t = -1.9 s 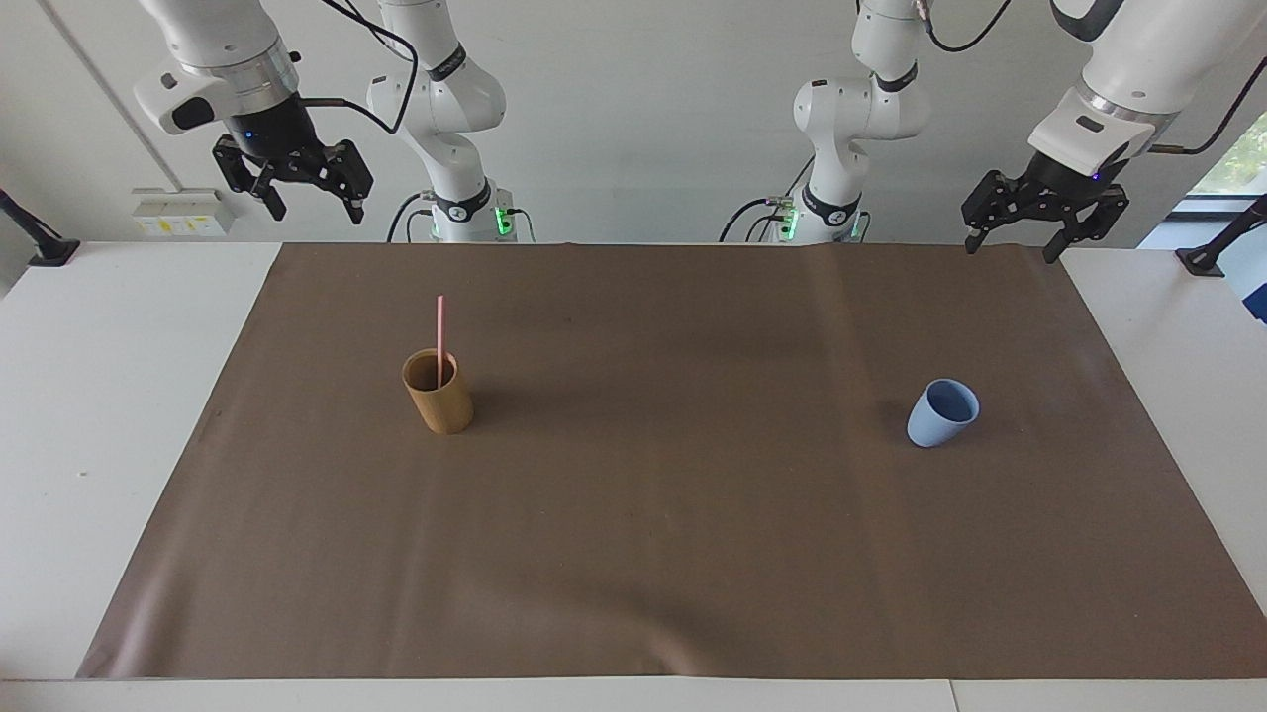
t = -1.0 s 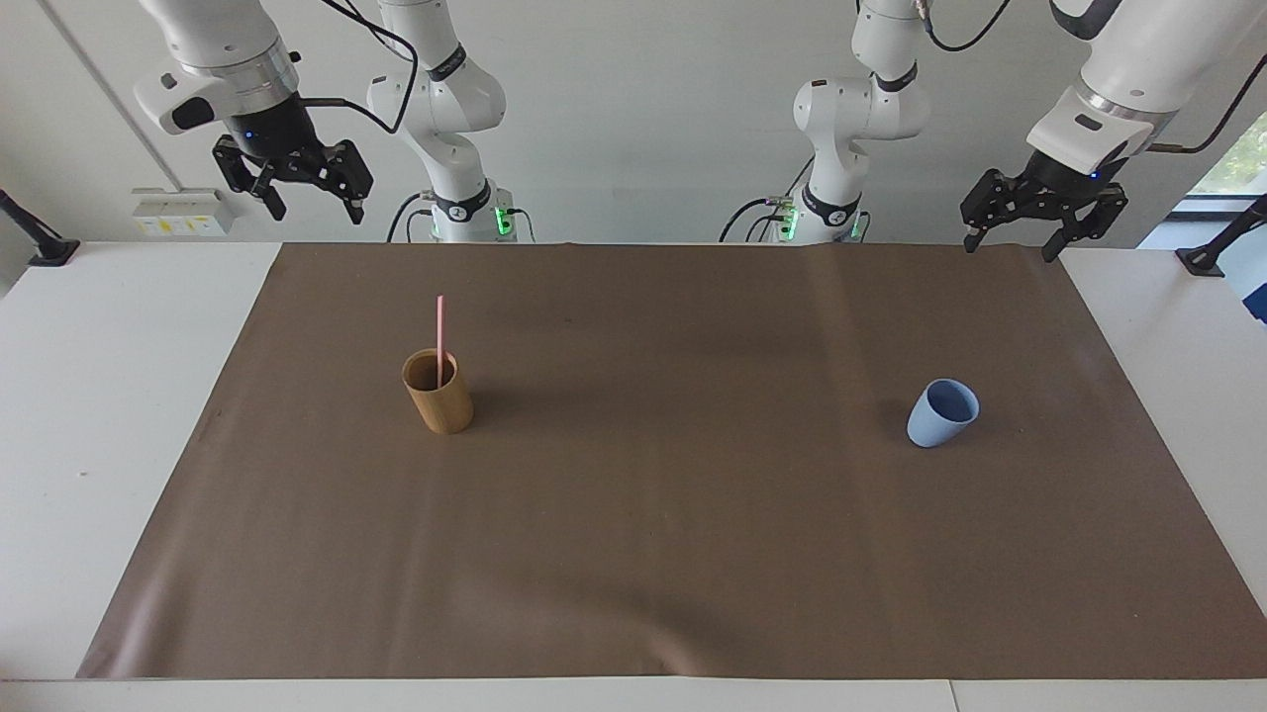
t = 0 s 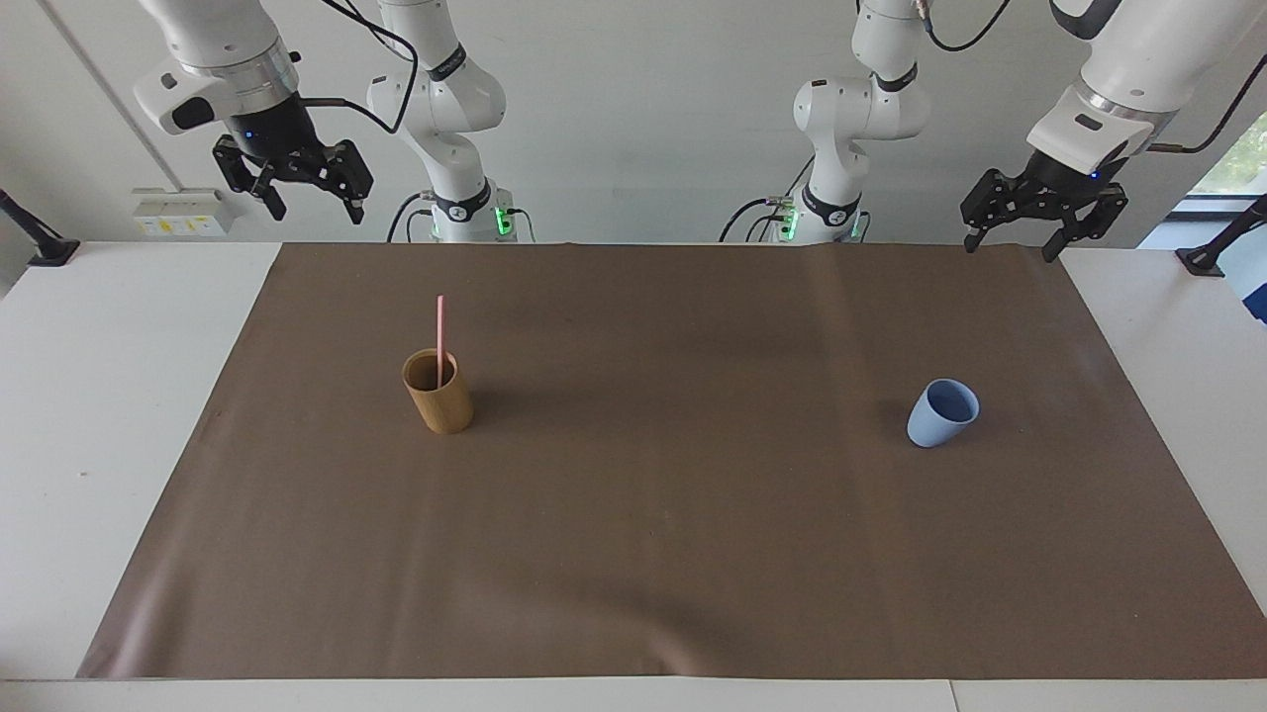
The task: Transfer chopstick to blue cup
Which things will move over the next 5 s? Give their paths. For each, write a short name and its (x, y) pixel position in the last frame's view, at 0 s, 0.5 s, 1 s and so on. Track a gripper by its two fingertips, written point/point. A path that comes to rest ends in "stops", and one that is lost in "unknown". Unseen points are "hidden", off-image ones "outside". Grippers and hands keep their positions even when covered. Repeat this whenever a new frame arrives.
robot's left gripper: (973, 248)/(1047, 255) (973, 248)/(1047, 255) (973, 248)/(1047, 255) (973, 248)/(1046, 255) (975, 251)/(1049, 259) (965, 283)/(1037, 291) (969, 355)/(1034, 358) (975, 394)/(1036, 396) (955, 413)/(1008, 414) (948, 417)/(994, 419) (943, 426)/(973, 428)
robot's right gripper: (284, 216)/(357, 219) (284, 216)/(357, 219) (284, 216)/(357, 219) (284, 216)/(357, 219) (284, 216)/(357, 219) (284, 216)/(357, 219) (285, 215)/(357, 219) (310, 220)/(379, 226) (349, 261)/(411, 269) (398, 312)/(455, 321) (414, 323)/(459, 330)

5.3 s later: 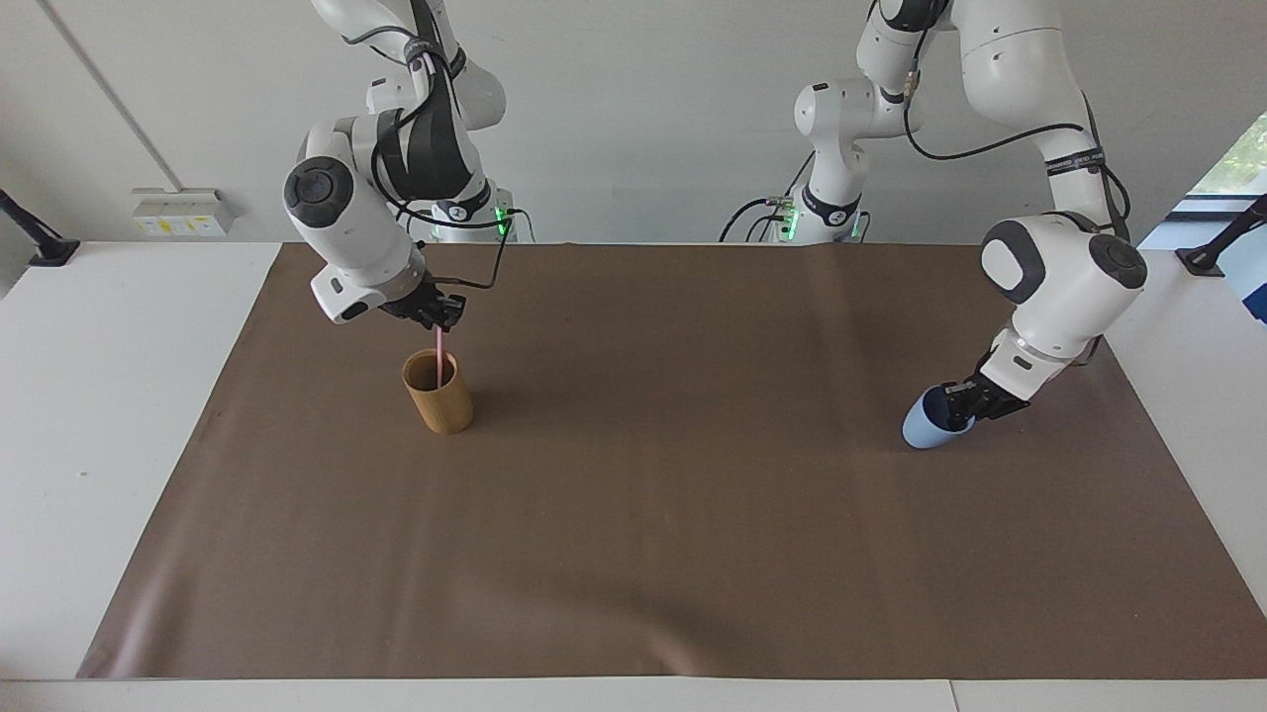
blue cup: (936, 417) (931, 423) (807, 410) (712, 383) (681, 378) (665, 386) stops
pink chopstick: (440, 358) (434, 356) (424, 318) (429, 286) (448, 293) (478, 292) (521, 292) (611, 299) (645, 309) (674, 318) (668, 322)
robot's left gripper: (953, 428)/(962, 429) (953, 428)/(956, 429) (829, 416)/(832, 416) (724, 381)/(727, 381) (683, 388)/(686, 388) (665, 389)/(697, 388) (714, 360)/(773, 363) (869, 319)/(937, 331) (954, 271)/(1030, 282) (961, 272)/(1036, 281) (966, 272)/(1040, 280)
robot's right gripper: (431, 325)/(450, 328) (434, 317)/(439, 317) (420, 269)/(425, 269) (422, 229)/(427, 229) (459, 237)/(464, 237) (488, 238)/(493, 238) (533, 237)/(537, 237) (621, 247)/(626, 248) (671, 266)/(675, 268) stops

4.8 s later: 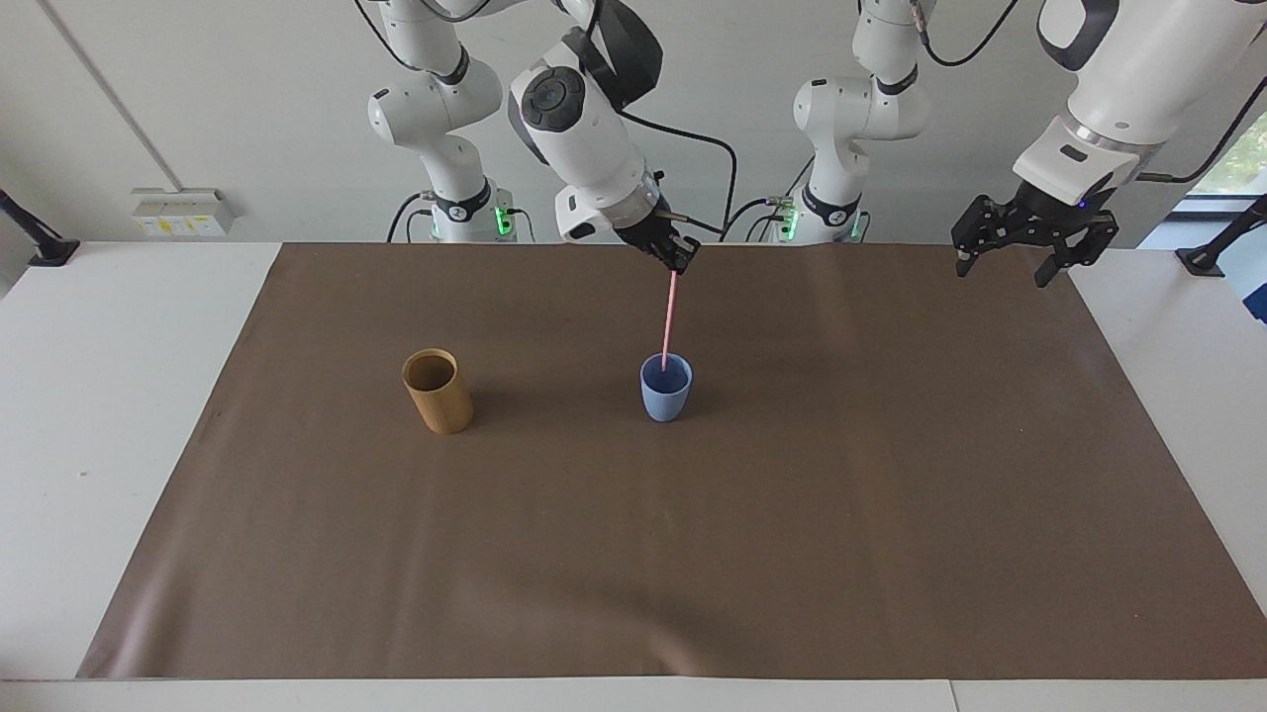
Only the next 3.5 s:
pink chopstick: (669, 320) (669, 333) (677, 358) stops
robot's right gripper: (678, 267)/(683, 269) (663, 271)/(687, 282) (607, 278)/(662, 291) (489, 257)/(552, 264) (354, 237)/(419, 245) (284, 222)/(348, 230) (284, 211)/(352, 218) (280, 213)/(350, 219)

